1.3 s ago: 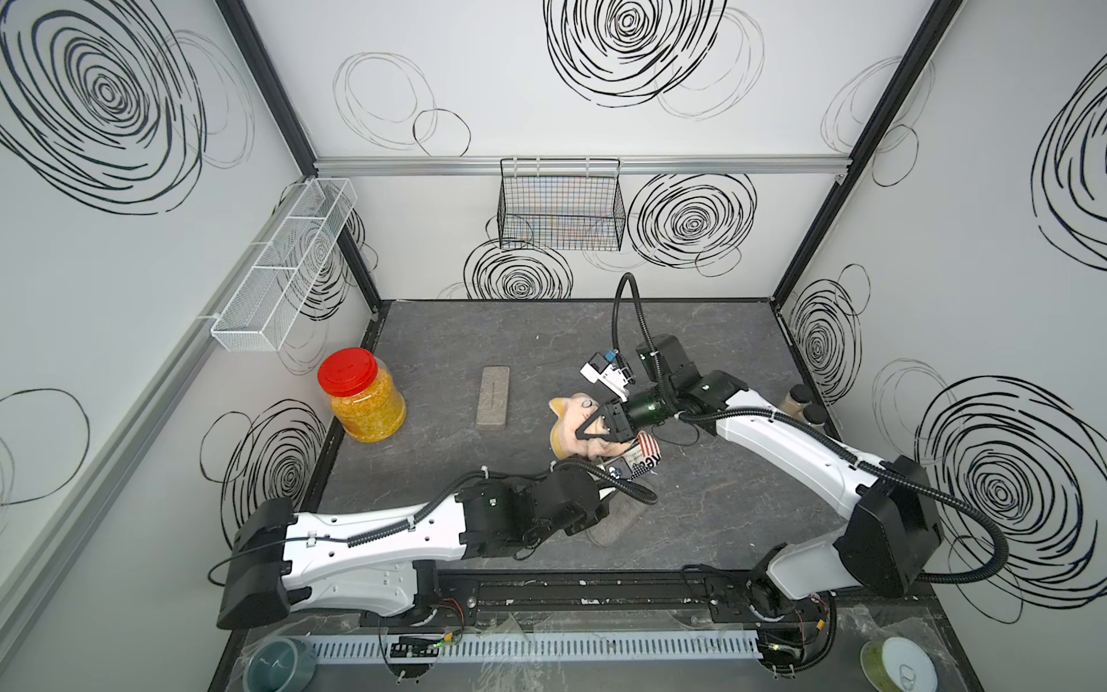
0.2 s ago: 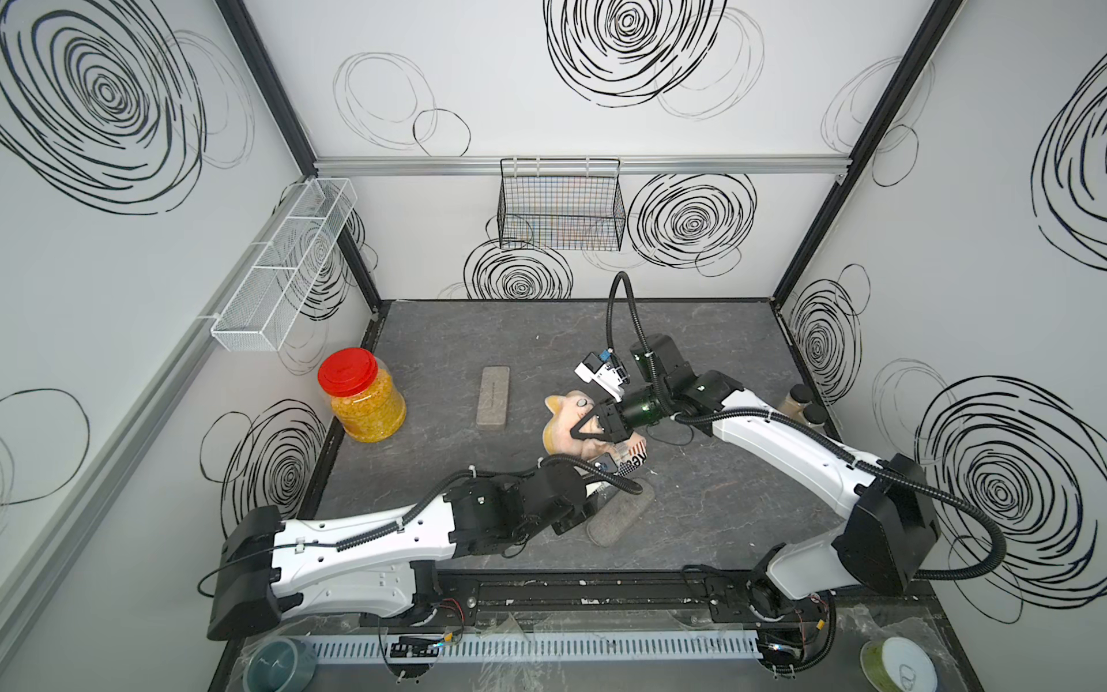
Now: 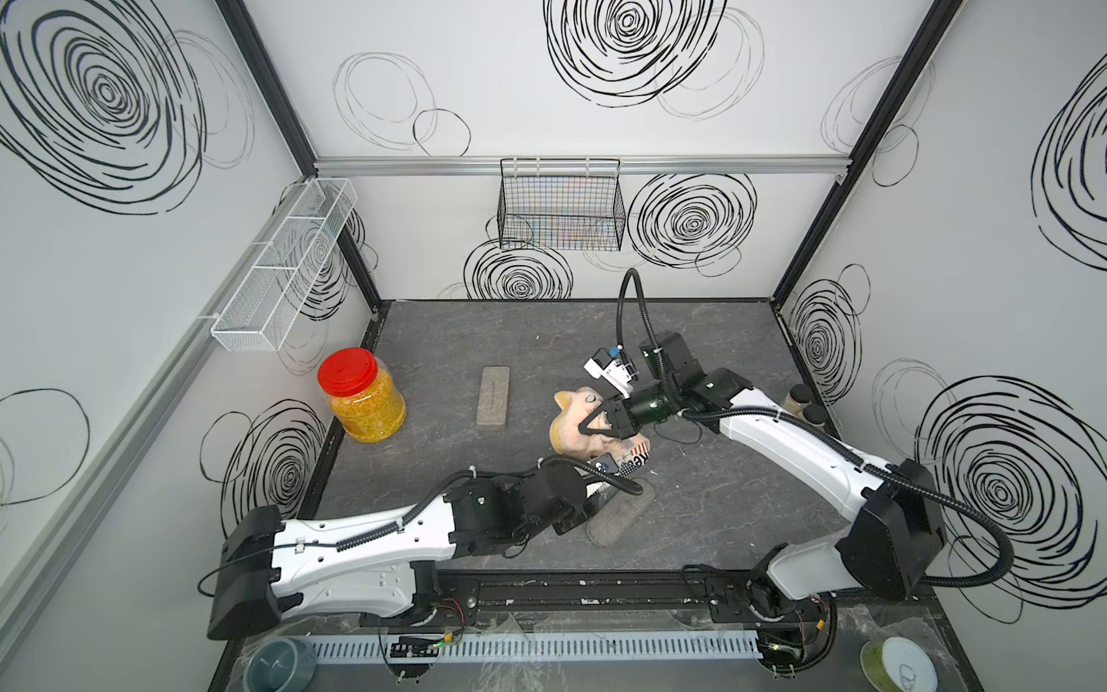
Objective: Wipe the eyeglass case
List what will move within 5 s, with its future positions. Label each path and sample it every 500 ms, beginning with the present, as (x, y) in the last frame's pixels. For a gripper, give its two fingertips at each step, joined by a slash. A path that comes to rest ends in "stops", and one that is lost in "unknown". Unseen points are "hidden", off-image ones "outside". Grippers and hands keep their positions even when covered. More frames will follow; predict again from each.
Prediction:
newspaper-print eyeglass case: (617, 467) (617, 467) (617, 467) (617, 467) (612, 466) (584, 457) (549, 461) (556, 465) (560, 469) (560, 472) (569, 478)
pink and yellow cloth: (590, 427) (590, 427) (591, 426) (592, 426) (596, 424) (650, 417) (659, 415) stops
robot's left gripper: (578, 462)/(595, 491) (580, 462)/(597, 491) (578, 463)/(595, 492) (578, 463)/(595, 492) (577, 463)/(596, 492) (558, 463)/(581, 484) (527, 476)/(553, 483) (534, 478)/(560, 483) (536, 477)/(569, 484) (505, 471)/(533, 474) (528, 486)/(557, 496)
robot's right gripper: (582, 428)/(584, 426) (597, 429)/(598, 428) (579, 431)/(580, 430) (584, 429)/(586, 428) (590, 422)/(592, 421) (651, 407)/(654, 407) stops

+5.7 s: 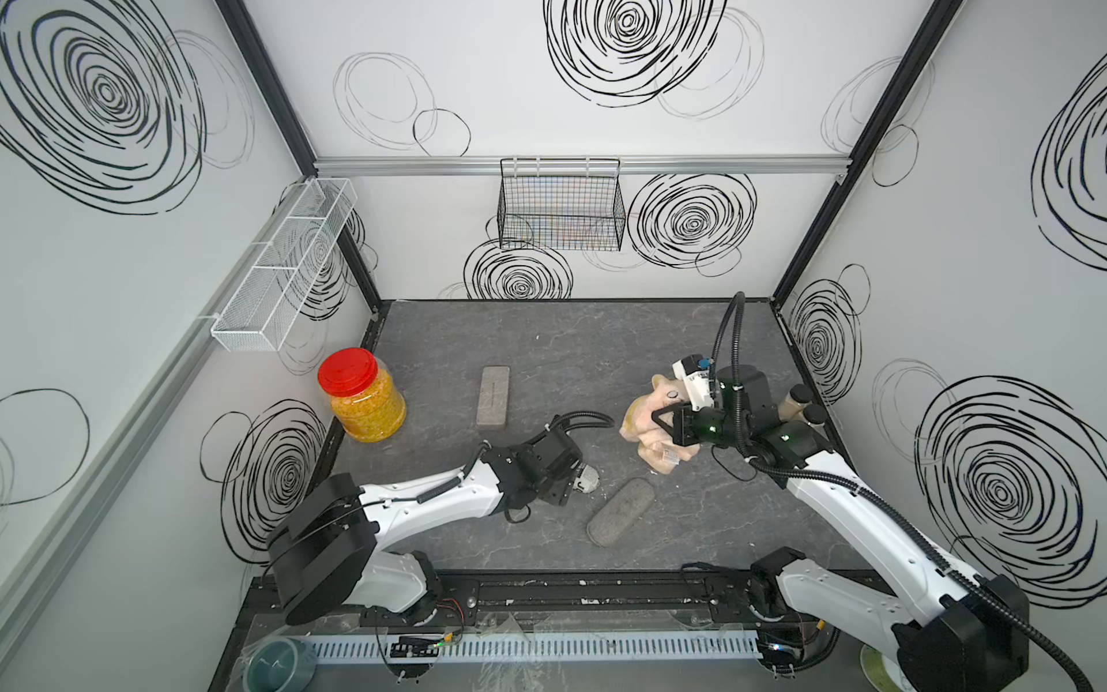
pink and yellow cloth: (659, 424) (661, 424) (661, 425) (661, 429) (661, 431) (661, 431) (660, 431) (657, 430) (638, 425) (599, 424) (597, 431)
robot's left gripper: (535, 466)/(567, 481) (531, 468)/(568, 494) (544, 451)/(580, 477) (547, 455)/(584, 477) (538, 478)/(577, 496) (540, 481)/(575, 496) (544, 480)/(574, 493) (543, 484)/(568, 497) (564, 477)/(586, 493) (574, 474)/(595, 492) (574, 473)/(595, 492)
robot's right gripper: (653, 416)/(657, 415) (653, 417)/(657, 416) (654, 417)/(658, 416) (656, 422)/(660, 421) (656, 423)/(660, 422) (656, 424)/(659, 423) (655, 424)/(659, 423) (654, 422)/(658, 422) (636, 410)/(640, 410) (589, 420)/(592, 419) (589, 431)/(592, 430)

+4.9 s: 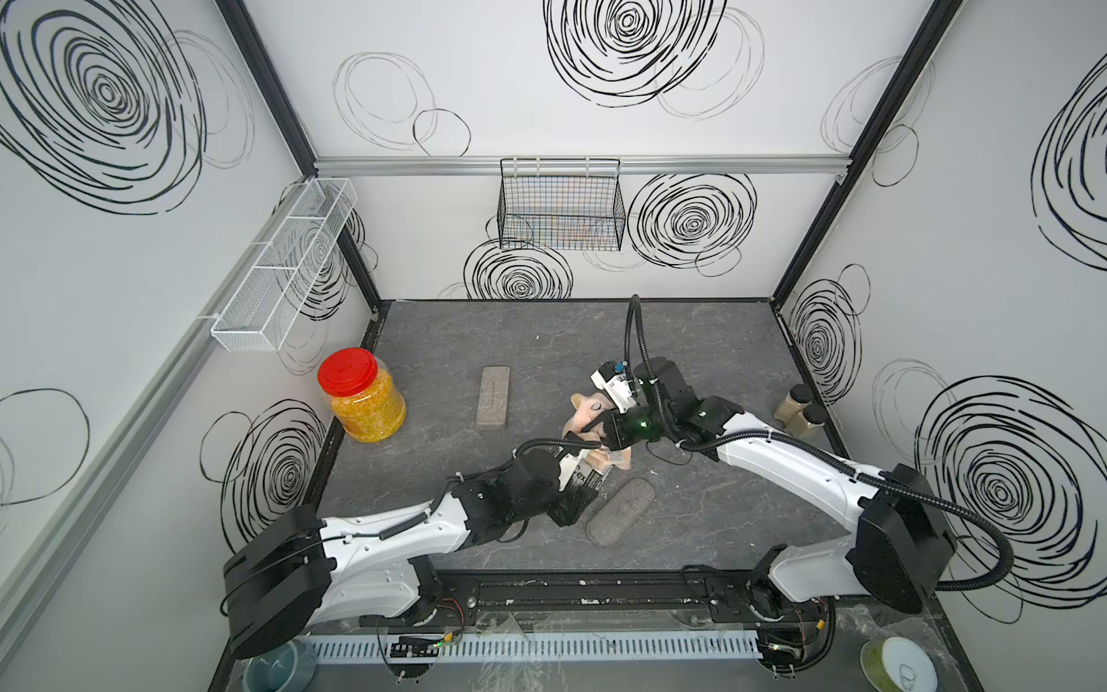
pink and yellow cloth: (595, 431) (605, 432) (614, 432) (604, 439) (614, 433) (610, 437) (612, 438) (608, 439) (615, 434) (621, 424) (600, 443)
robot's right gripper: (584, 433)/(587, 432) (594, 430)/(598, 429) (608, 421)/(611, 420) (595, 436)/(598, 435) (601, 431)/(605, 430) (611, 425)/(615, 424) (608, 427)/(611, 426) (595, 439)/(598, 438) (605, 429)/(609, 428) (623, 414)/(627, 413) (594, 439)/(597, 437)

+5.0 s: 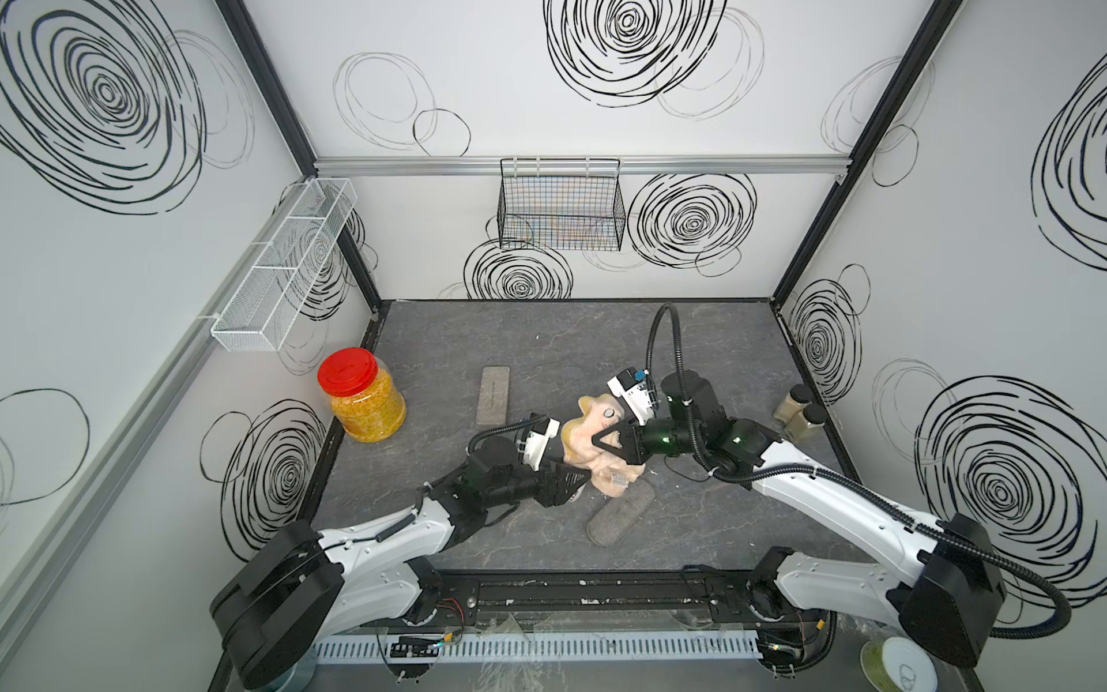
newspaper-print eyeglass case: (579, 460) (581, 464) (581, 450) (583, 447) (589, 439) (592, 431) (595, 425) (596, 428) (597, 432) (598, 436) (598, 441)
pink and yellow cloth: (600, 443) (607, 420) (607, 413) (616, 420) (630, 417) (624, 423) (619, 425) (615, 413) (611, 402) stops
robot's left gripper: (574, 466)/(590, 475) (578, 466)/(592, 474) (573, 449)/(589, 455) (574, 447)/(590, 452) (591, 444)/(602, 446) (595, 440)/(603, 439) (596, 437)/(605, 437) (594, 437)/(603, 436) (594, 438)/(603, 437) (596, 441)/(605, 441) (599, 445)/(608, 446)
robot's right gripper: (594, 439)/(597, 437) (600, 416)/(603, 415) (605, 412)/(608, 410) (614, 416)/(617, 415) (641, 404)/(644, 404) (613, 398)/(615, 398) (610, 412)/(613, 412) (604, 412)/(607, 411) (611, 407)/(614, 406) (611, 419)/(615, 418) (622, 396)/(625, 395)

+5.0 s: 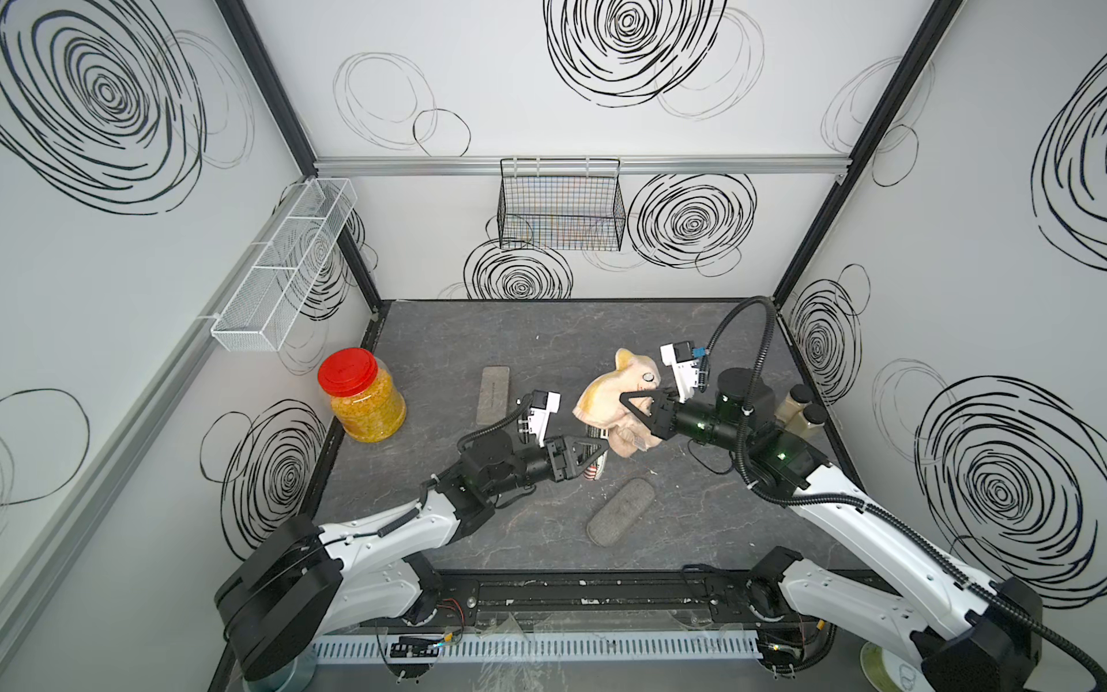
newspaper-print eyeglass case: (598, 441) (597, 445) (597, 446) (597, 447) (597, 448) (599, 452) (603, 464) (605, 469) (607, 474) stops
pink and yellow cloth: (619, 400) (624, 400) (628, 412) (626, 415) (631, 419) (641, 416) (636, 404) (628, 408) stops
robot's left gripper: (599, 445)/(608, 446) (599, 448)/(609, 448) (598, 451)/(608, 452) (598, 452)/(608, 453) (598, 455)/(607, 457) (599, 459)/(608, 465) (602, 472)/(608, 482) (604, 476)/(609, 487) stops
robot's right gripper: (622, 396)/(625, 395) (630, 400)/(633, 400) (625, 408)/(628, 408) (627, 400)/(630, 400) (633, 404)/(636, 404) (631, 417)/(634, 418) (639, 399)/(641, 398) (627, 403)/(629, 403) stops

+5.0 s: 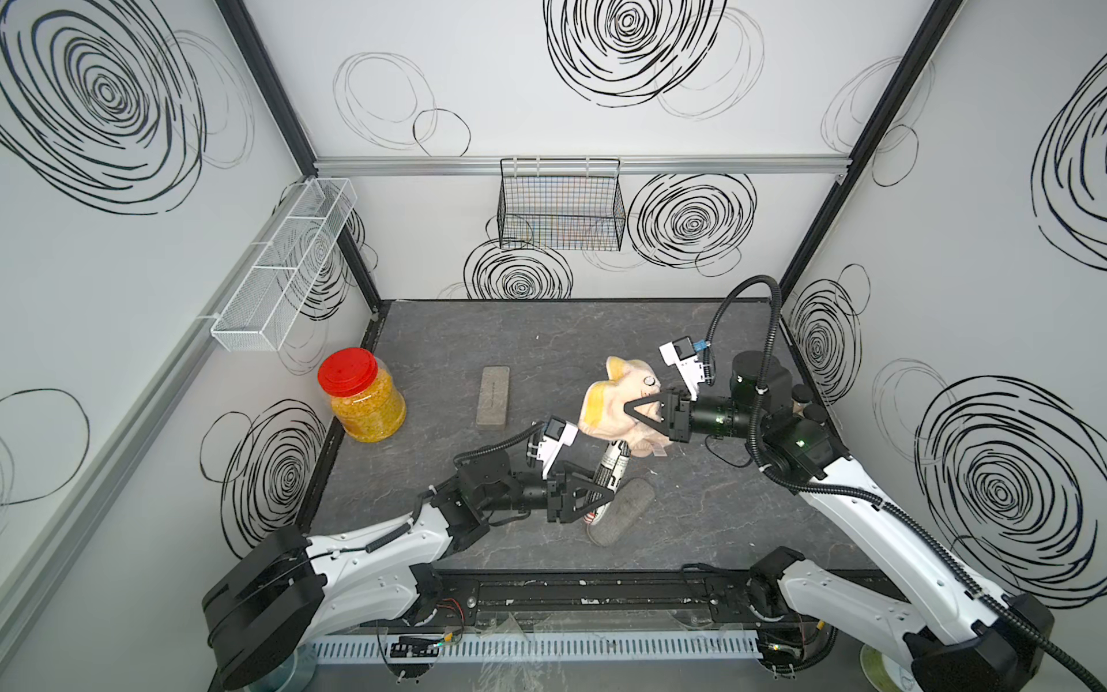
newspaper-print eyeglass case: (607, 483) (609, 477) (609, 481) (620, 468) (622, 468) (626, 472) (630, 476) hidden hidden hidden hidden
pink and yellow cloth: (624, 407) (626, 419) (623, 403) (641, 408) (666, 391) (640, 411) (614, 431) (639, 431) (664, 431) (670, 436) (671, 442)
robot's left gripper: (607, 483)/(613, 495) (607, 484)/(613, 496) (610, 480)/(616, 492) (613, 473)/(628, 491) (603, 467)/(623, 494) (599, 457)/(615, 488) (601, 462)/(615, 494) (594, 455)/(609, 487) (543, 429)/(569, 446) (536, 425)/(561, 432) (547, 419)/(570, 426)
robot's right gripper: (625, 408)/(626, 406) (619, 415)/(622, 414) (623, 407)/(624, 405) (636, 406)/(640, 405) (667, 380)/(671, 379) (646, 404)/(649, 403) (605, 426)/(608, 425) (630, 426)/(632, 424) (664, 424)/(668, 423) (669, 433)/(673, 432) (668, 440)/(672, 439)

